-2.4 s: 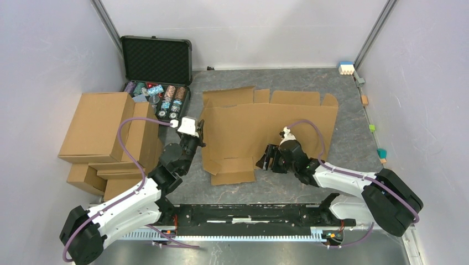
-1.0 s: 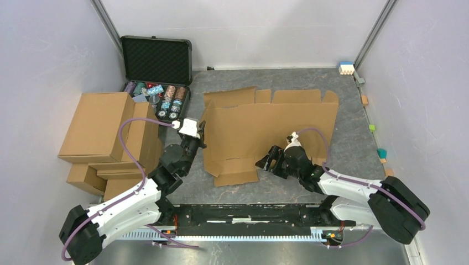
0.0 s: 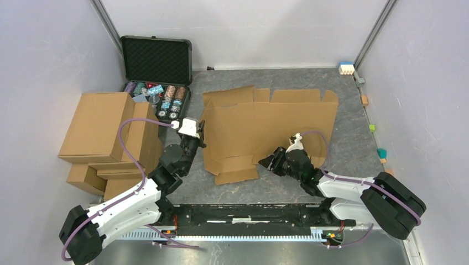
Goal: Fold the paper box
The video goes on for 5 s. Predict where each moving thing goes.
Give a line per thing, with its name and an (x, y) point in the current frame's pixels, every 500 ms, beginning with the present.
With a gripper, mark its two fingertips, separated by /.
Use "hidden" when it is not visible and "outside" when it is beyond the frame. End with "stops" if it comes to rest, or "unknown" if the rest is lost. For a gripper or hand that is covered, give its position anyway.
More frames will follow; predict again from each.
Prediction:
robot's right gripper: (260, 161)/(265, 164) (261, 161)/(265, 162) (260, 159)/(263, 161) (263, 153)/(274, 153) (287, 125)/(305, 123) (322, 121)/(342, 124) (317, 123)/(333, 124) (325, 120)/(342, 121) (326, 117)/(339, 119) (320, 117)/(325, 120) (316, 121)/(322, 118)

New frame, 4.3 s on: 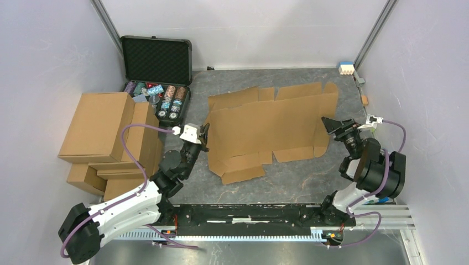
brown cardboard box blank: (270, 130) (267, 125) (267, 125) (264, 125) (262, 125) (259, 125) (256, 124) (252, 122) (248, 121) (246, 120) (244, 117)
robot's right gripper: (322, 117)/(330, 120) (320, 119)/(325, 117) (313, 125)/(313, 125) (307, 136)/(307, 136) (302, 142)/(302, 142) (297, 144)/(297, 144) (296, 145)/(296, 145) (288, 149)/(288, 149) (277, 151)/(277, 151) (272, 149)/(272, 149) (272, 145)/(272, 145)

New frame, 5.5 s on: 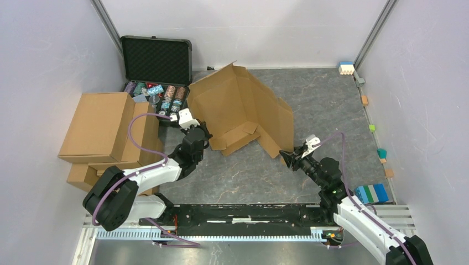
brown cardboard box blank: (241, 111) (241, 112) (240, 115) (242, 115) (249, 117) (252, 111) (254, 111) (254, 113) (254, 115) (256, 115) (259, 113)
robot's left gripper: (204, 122)/(204, 122) (207, 122)/(207, 122) (209, 123)/(209, 123) (209, 121)/(209, 121) (212, 119)/(212, 119) (213, 118)/(213, 118) (215, 119)/(215, 119) (215, 120)/(215, 120) (218, 120)/(218, 120) (218, 126)/(227, 127) (227, 128)/(242, 132)
robot's right gripper: (280, 150)/(284, 147) (281, 143)/(281, 143) (272, 155)/(272, 155) (273, 155)/(273, 155) (277, 158)/(277, 158) (277, 154)/(289, 148) (278, 144)/(292, 137) (285, 126)/(291, 123) (287, 131)/(287, 131) (285, 133)/(285, 133) (284, 133)/(284, 133)

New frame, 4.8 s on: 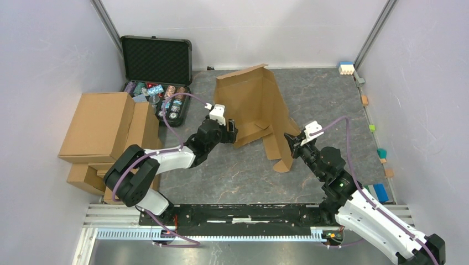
brown cardboard box blank: (257, 113) (260, 113) (260, 113) (260, 113) (253, 111) (252, 110) (252, 110) (252, 110) (251, 109) (251, 108) (253, 104)
robot's left gripper: (224, 127)/(237, 129) (228, 128)/(244, 133) (230, 133)/(246, 138) (231, 135)/(247, 141) (231, 134)/(245, 139) (226, 133)/(242, 140) (207, 126)/(224, 128) (211, 121)/(225, 122) (216, 119)/(226, 119) (205, 121)/(220, 121) (200, 127)/(214, 125)
robot's right gripper: (284, 133)/(284, 133) (284, 133)/(284, 133) (282, 135)/(282, 135) (281, 135)/(281, 135) (281, 136)/(281, 136) (281, 135)/(281, 135) (280, 135)/(280, 135) (280, 135)/(280, 135) (280, 134)/(280, 134) (280, 136)/(283, 134) (283, 116)/(306, 107)

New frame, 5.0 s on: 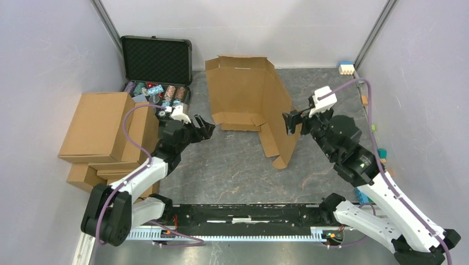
brown cardboard box blank: (253, 104) (260, 103) (264, 102) (254, 116) (243, 130) (247, 135) (255, 137) (262, 139) stops
robot's left gripper: (200, 128)/(213, 125) (202, 139)/(214, 134) (208, 145)/(219, 138) (211, 142)/(221, 134) (187, 153)/(201, 142) (184, 170)/(198, 158) (187, 174)/(201, 161) (198, 170)/(211, 159) (203, 161)/(215, 152) (210, 153)/(221, 146) (197, 154)/(211, 145)
robot's right gripper: (284, 112)/(307, 103) (269, 72)/(290, 61) (295, 96)/(295, 96) (286, 139)/(294, 139) (287, 145)/(306, 144) (292, 127)/(306, 131) (306, 125)/(306, 125) (317, 145)/(317, 145) (317, 147)/(317, 147) (302, 147)/(316, 153) (286, 160)/(299, 165)

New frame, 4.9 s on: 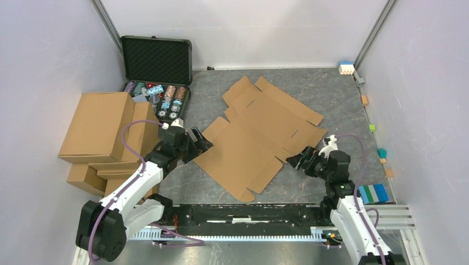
brown cardboard box blank: (260, 136) (260, 131) (259, 126) (259, 124) (254, 121) (246, 121) (248, 124) (246, 115) stops
robot's left gripper: (197, 154)/(211, 145) (195, 157)/(209, 148) (196, 159)/(210, 151) (205, 164)/(214, 154) (214, 152)/(216, 147) (206, 121)/(206, 121) (202, 131)/(202, 131) (202, 130)/(202, 130) (205, 128)/(205, 128) (213, 128)/(213, 128) (218, 123)/(218, 123)
robot's right gripper: (287, 159)/(299, 164) (266, 172)/(275, 176) (262, 168)/(262, 168) (264, 158)/(264, 158) (257, 159)/(257, 159) (253, 152)/(265, 151) (286, 127)/(305, 124) (269, 160)/(280, 152) (267, 162)/(269, 161) (268, 167)/(269, 166) (268, 167)/(268, 167)

